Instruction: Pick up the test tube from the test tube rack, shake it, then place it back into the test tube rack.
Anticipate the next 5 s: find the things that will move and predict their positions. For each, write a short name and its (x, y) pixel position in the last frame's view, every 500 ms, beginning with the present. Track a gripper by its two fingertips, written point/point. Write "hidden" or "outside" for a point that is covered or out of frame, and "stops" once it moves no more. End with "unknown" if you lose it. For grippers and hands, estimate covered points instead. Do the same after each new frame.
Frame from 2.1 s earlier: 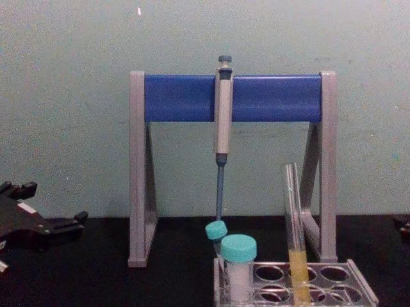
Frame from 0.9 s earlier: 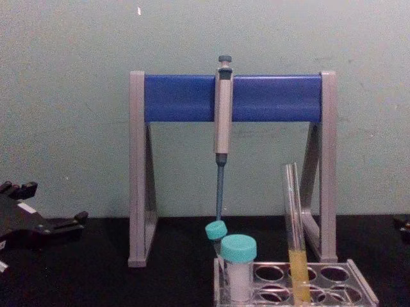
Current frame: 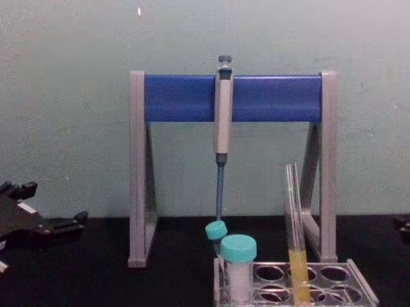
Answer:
robot's right gripper: (399, 220)/outside (399, 220)/outside (380, 218)/outside (343, 221)/(388, 193) (299, 221)/(342, 194) (278, 222)/(319, 199) (262, 223)/(302, 203) (257, 223)/(297, 203) (259, 221)/(295, 204) (269, 216)/(286, 208) (274, 215)/(284, 210)

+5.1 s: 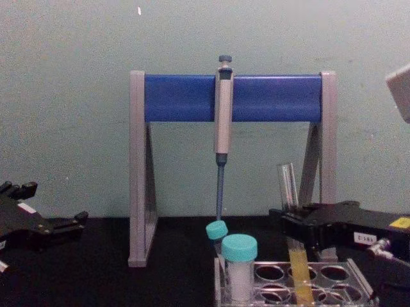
glass test tube with yellow liquid: (295, 238) (298, 230) (307, 198) (296, 158) (301, 146) (304, 152) (295, 163) (297, 161) (306, 148) (328, 151) (325, 172)
robot's right gripper: (274, 215)/(284, 210) (278, 201)/(288, 196) (289, 167)/(299, 162) (276, 122)/(287, 118) (278, 119)/(289, 116) (318, 125)/(329, 121) (292, 143)/(302, 139) (265, 125)/(275, 121) (291, 121)/(301, 117) (310, 122)/(322, 118) (312, 143)/(324, 139)

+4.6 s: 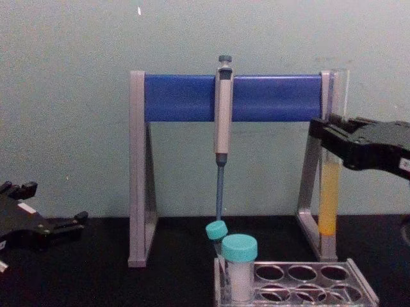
glass test tube with yellow liquid: (333, 152) (324, 177) (308, 161) (299, 150) (315, 156) (331, 162) (323, 160) (308, 155) (300, 152) (302, 150) (303, 149)
robot's right gripper: (315, 124)/(327, 120) (302, 146)/(314, 141) (265, 129)/(276, 125) (283, 121)/(294, 118) (292, 120)/(302, 117) (317, 129)/(328, 125) (285, 141)/(295, 137) (268, 125)/(278, 122) (289, 124)/(299, 120) (290, 121)/(300, 118) (287, 119)/(298, 116)

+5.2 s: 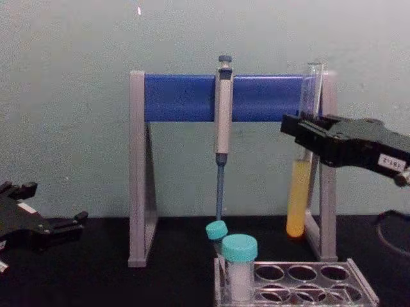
glass test tube with yellow liquid: (304, 150) (307, 175) (308, 191) (308, 206) (307, 224) (305, 235) (303, 239) (303, 239) (298, 239) stops
robot's right gripper: (287, 120)/(297, 117) (291, 147)/(301, 144) (290, 161)/(300, 157) (290, 179)/(300, 175) (289, 196)/(299, 193) (287, 208)/(297, 205) (286, 213)/(296, 209) (286, 214)/(297, 210) (274, 217)/(304, 206) (269, 219)/(310, 204) (297, 215)/(341, 199)

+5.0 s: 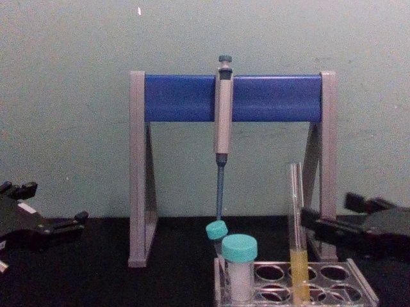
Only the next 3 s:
robot's right gripper: (301, 215)/(345, 198) (381, 225)/outside (374, 274)/outside (369, 282)/outside stops

